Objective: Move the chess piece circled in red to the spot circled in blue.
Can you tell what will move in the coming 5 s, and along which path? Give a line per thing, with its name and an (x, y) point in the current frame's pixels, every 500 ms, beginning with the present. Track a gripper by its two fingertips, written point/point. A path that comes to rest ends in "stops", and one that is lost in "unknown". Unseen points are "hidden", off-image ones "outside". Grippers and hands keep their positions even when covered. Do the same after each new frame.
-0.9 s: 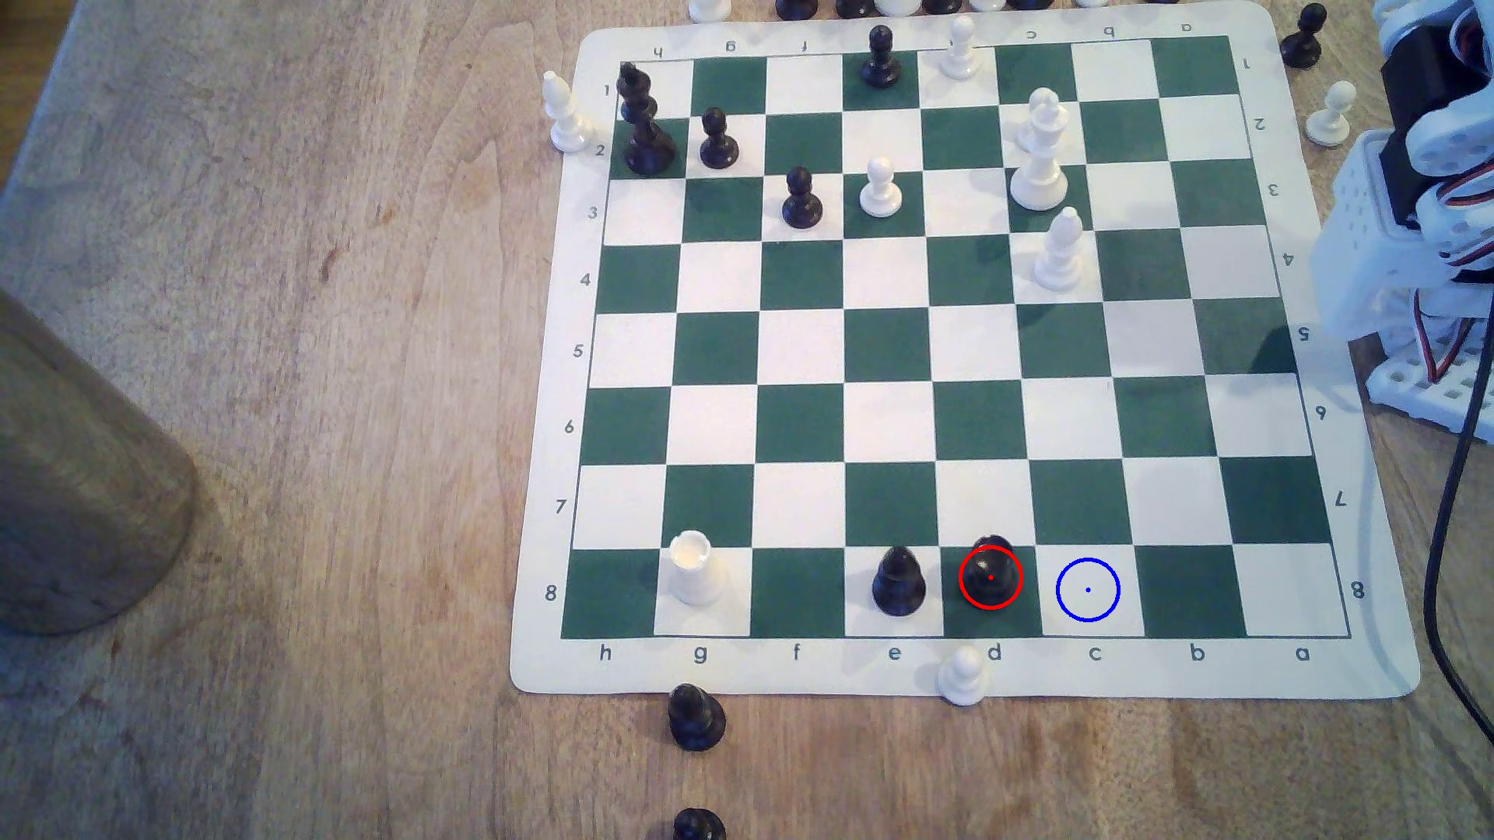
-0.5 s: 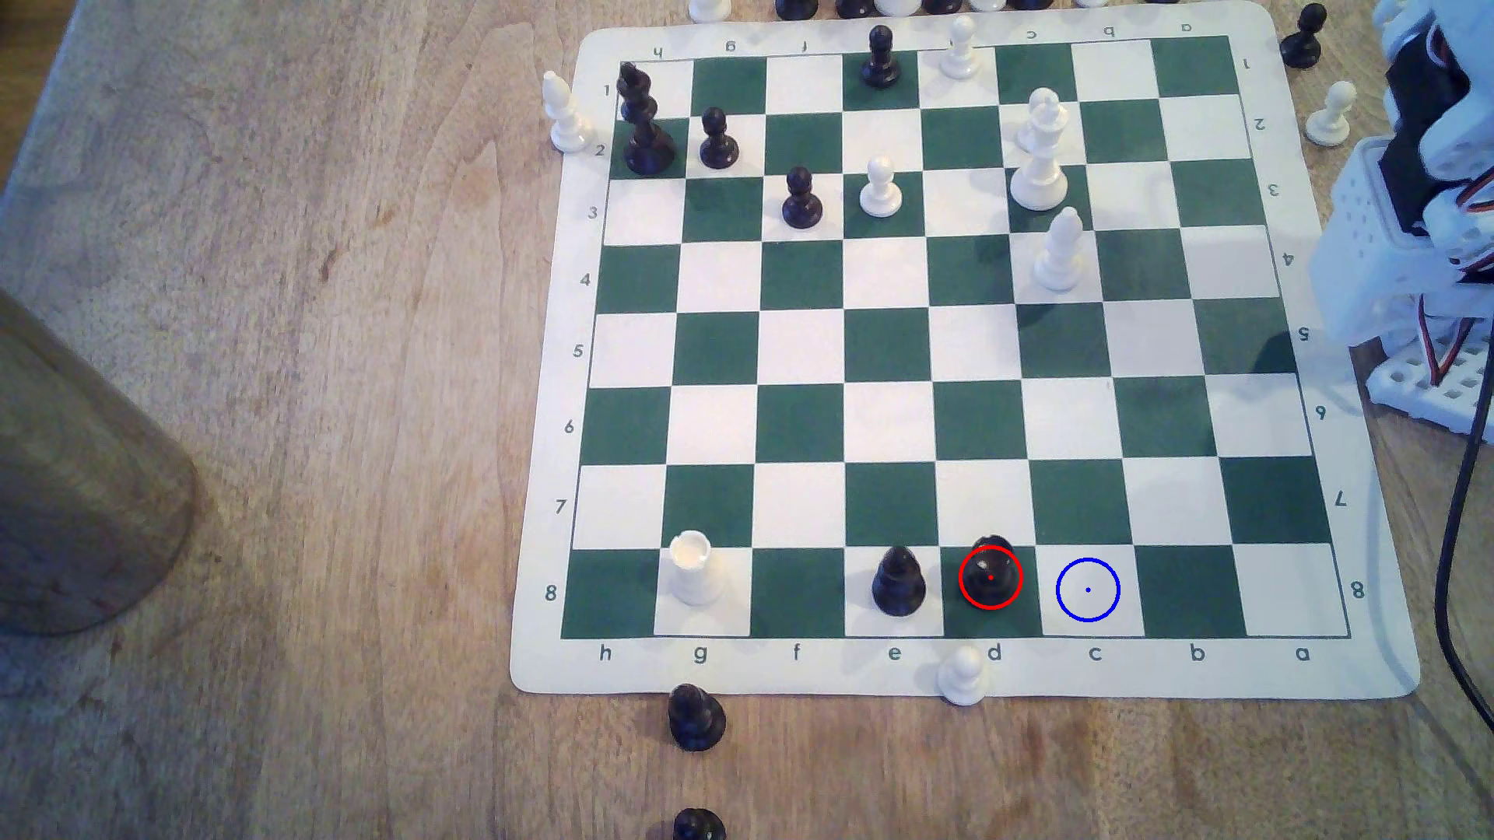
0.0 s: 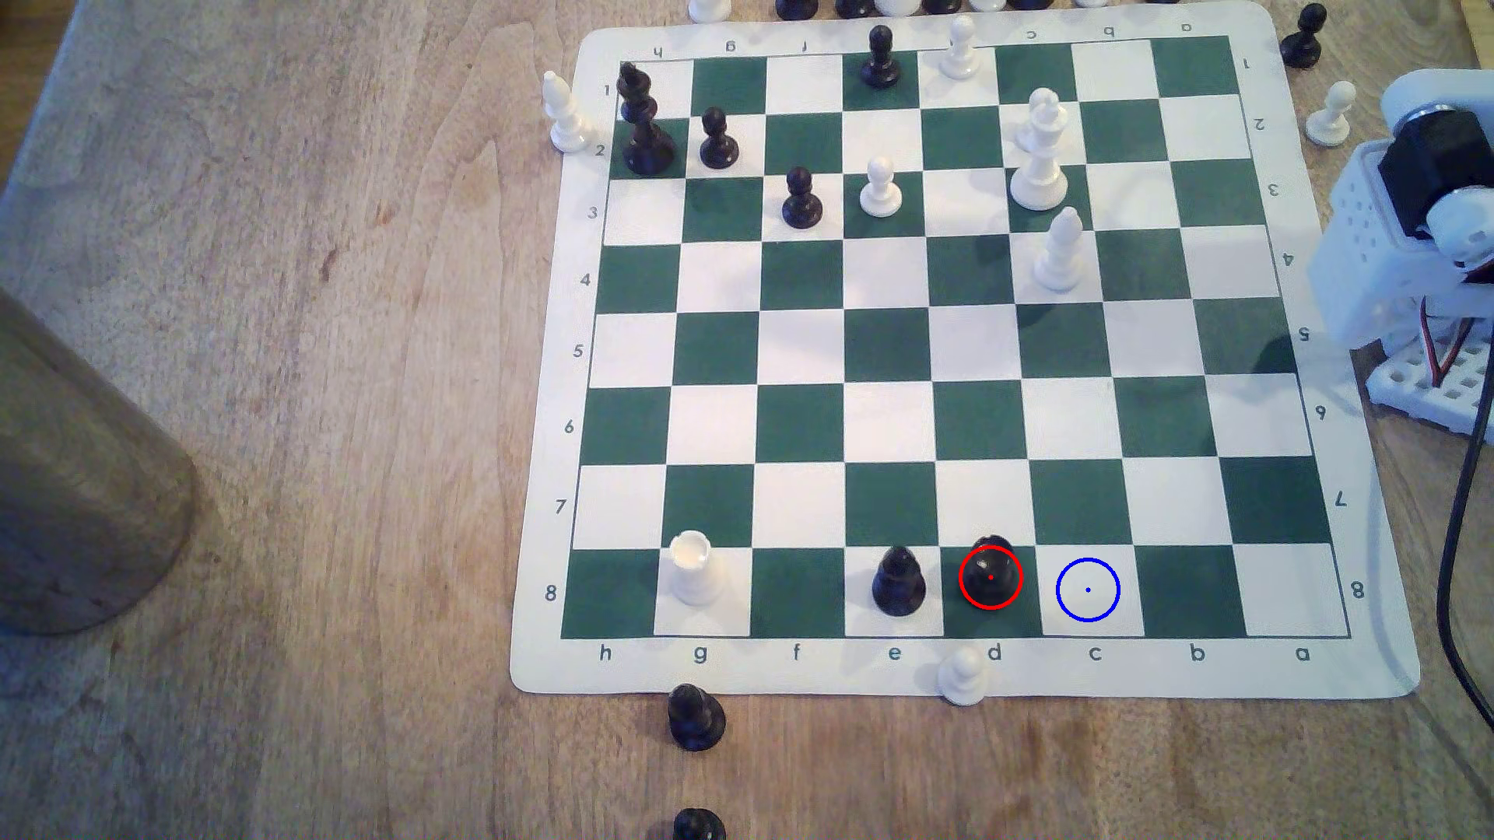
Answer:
black chess piece: (992, 569) (992, 569) (992, 569) (992, 569) (992, 569) (992, 569) (992, 569) (992, 567) (1033, 564) (1075, 561) (1082, 567)
gripper: outside (1025, 126)/(1025, 126) (1056, 369)/(1068, 385) (1056, 509)/(1089, 555) (1003, 533)/(1029, 575) (978, 550)/(1000, 592) (961, 569)/(980, 605) (967, 570)/(975, 585) (976, 556)/(985, 571) (1060, 567)/(1070, 582) (1064, 575)/(1075, 589)

